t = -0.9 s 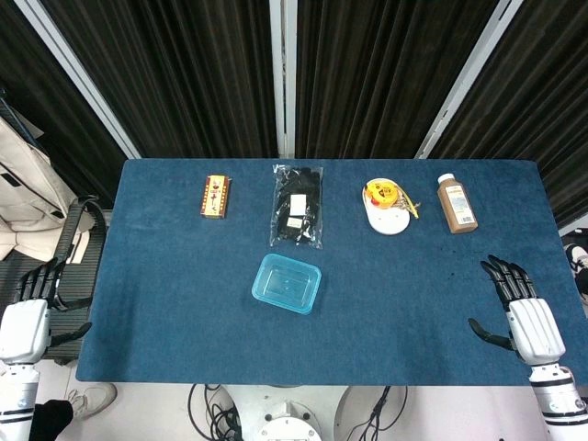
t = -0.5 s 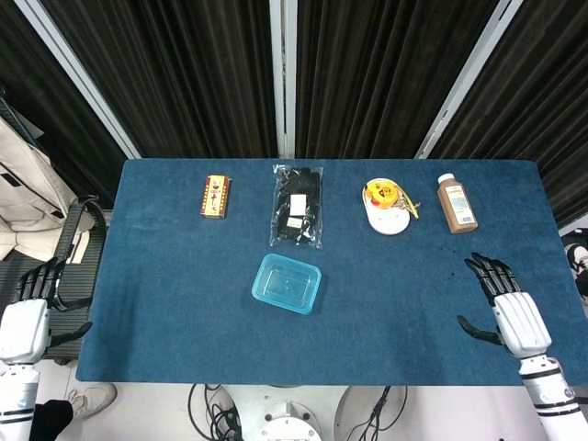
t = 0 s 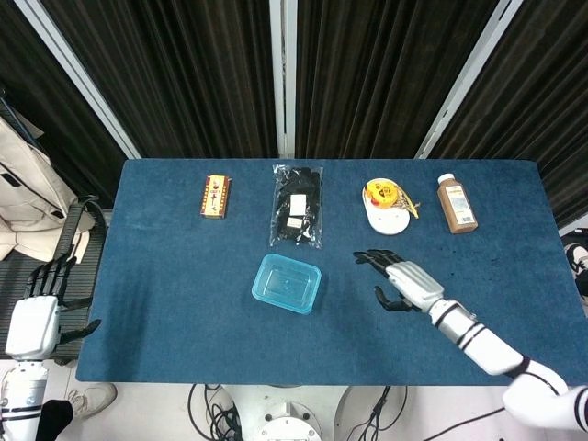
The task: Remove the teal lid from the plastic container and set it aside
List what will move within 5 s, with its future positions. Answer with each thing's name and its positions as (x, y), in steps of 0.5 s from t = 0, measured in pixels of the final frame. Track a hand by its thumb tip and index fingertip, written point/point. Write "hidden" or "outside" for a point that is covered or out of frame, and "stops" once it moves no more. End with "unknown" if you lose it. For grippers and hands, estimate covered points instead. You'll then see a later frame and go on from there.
left robot hand: (100, 321)/(75, 255) (101, 319)/(76, 255) (130, 316)/(118, 251) (173, 315)/(177, 250) (240, 324)/(263, 264) (278, 329)/(309, 272) (272, 320)/(296, 262) (274, 316)/(297, 260) (284, 316)/(304, 263) stops
right robot hand: (376, 287)/(355, 261) (318, 270)/(299, 254) (312, 264)/(294, 241) (331, 263)/(315, 228) (394, 274)/(394, 225) (429, 283)/(439, 225) (428, 285)/(436, 228) (403, 296)/(404, 241) (345, 306)/(334, 257) (327, 318)/(311, 267) (321, 318)/(304, 268)

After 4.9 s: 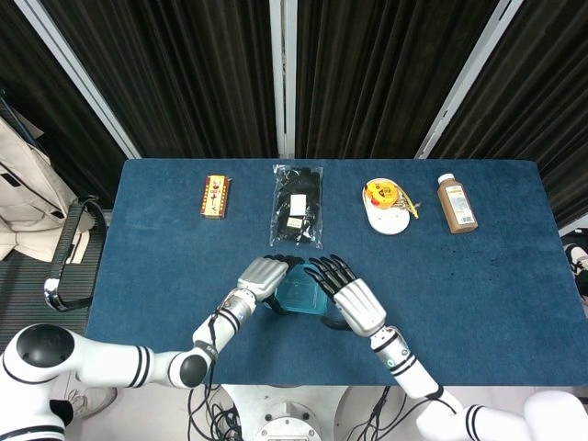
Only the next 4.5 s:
teal plastic lid: (296, 288) (295, 287) (295, 286) (294, 284) (294, 282) (294, 280) (296, 272) (314, 257) (356, 250) (383, 255)
clear plastic container: (296, 289) (295, 288) (295, 287) (294, 286) (293, 286) (291, 285) (289, 283) stops
left robot hand: (285, 313)/(305, 261) (284, 313)/(304, 260) (283, 311)/(301, 259) (282, 311)/(301, 258) (282, 311)/(301, 257) (280, 311)/(301, 255) (271, 304)/(290, 246) (240, 286)/(249, 226) (192, 271)/(185, 210) (164, 273)/(149, 211)
right robot hand: (322, 319)/(304, 268) (317, 316)/(301, 265) (314, 313)/(299, 262) (313, 310)/(300, 268) (313, 303)/(303, 276) (314, 295)/(309, 284) (319, 293)/(317, 283) (339, 285)/(336, 275) (377, 278)/(373, 259) (401, 280)/(393, 250)

